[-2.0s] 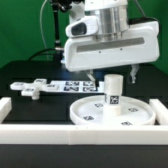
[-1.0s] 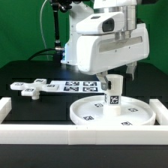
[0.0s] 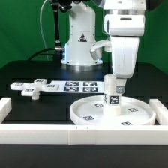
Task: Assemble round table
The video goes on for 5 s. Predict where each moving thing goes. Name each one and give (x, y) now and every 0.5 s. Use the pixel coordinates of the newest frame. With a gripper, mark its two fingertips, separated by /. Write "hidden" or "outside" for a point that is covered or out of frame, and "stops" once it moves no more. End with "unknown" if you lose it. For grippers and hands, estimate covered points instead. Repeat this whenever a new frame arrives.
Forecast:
gripper: (120, 92)/(119, 84) (123, 92)/(111, 84) (119, 90)/(110, 85) (118, 90)/(110, 85) (113, 90)/(114, 86) (111, 89)/(120, 86) (107, 88)/(122, 87) (105, 88)/(123, 88) (105, 87)/(122, 89) (108, 87)/(120, 89) (112, 86)/(119, 89)

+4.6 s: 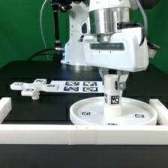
gripper: (109, 87)/(119, 89) (111, 86)/(121, 90) (114, 75)/(134, 79) (113, 66)/(130, 67) (105, 70)/(129, 70) (103, 72)/(130, 70) (104, 74)/(127, 72) (83, 77)/(103, 73) (51, 77)/(73, 72) (31, 77)/(54, 75) (26, 78)/(49, 76)

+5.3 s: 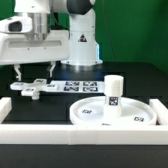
white cross-shaped table base: (35, 88) (35, 88) (35, 88) (35, 88) (35, 88) (35, 88) (36, 87) (59, 77) (82, 66) (102, 61) (104, 62)
gripper: (21, 81)/(44, 78) (21, 83)/(44, 80) (23, 87)/(45, 83) (23, 88)/(44, 84) (23, 89)/(45, 85) (23, 91)/(45, 87) (27, 91)/(42, 88) (35, 86)/(50, 84) (63, 67)/(80, 65) (90, 63)/(110, 62) (95, 62)/(114, 61)

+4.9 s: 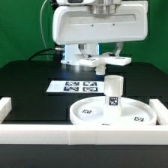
white cross-shaped table base: (102, 62) (115, 65) (115, 70) (114, 74) stops
gripper: (90, 64)/(110, 62) (104, 67)/(123, 65) (106, 70)/(125, 68) (104, 76)/(123, 74) (104, 77)/(122, 75) (104, 77)/(123, 75) (104, 76)/(124, 76) (108, 76)/(124, 78) (112, 76)/(120, 79) (115, 76)/(117, 79) (118, 76)/(111, 80)

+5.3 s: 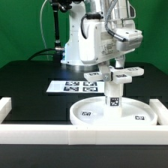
gripper: (119, 76)/(110, 80) (121, 75)/(110, 81) (120, 67)/(112, 71) (119, 65)/(126, 68) (116, 65)/(134, 66) (111, 64)/(141, 63) (111, 64)/(142, 62) (109, 65)/(134, 61) (106, 66)/(125, 61) (108, 73)/(124, 66) (107, 78)/(122, 71)

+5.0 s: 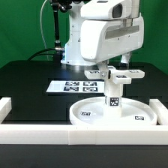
gripper: (107, 78)/(122, 71) (108, 78)/(120, 73) (107, 78)/(120, 74) (103, 77)/(123, 75) (106, 76)/(125, 77) (107, 75)/(124, 77) (111, 75)/(119, 77) (115, 75)/(115, 78) (119, 75)/(110, 78) (119, 75)/(109, 78) (123, 63)/(111, 66)

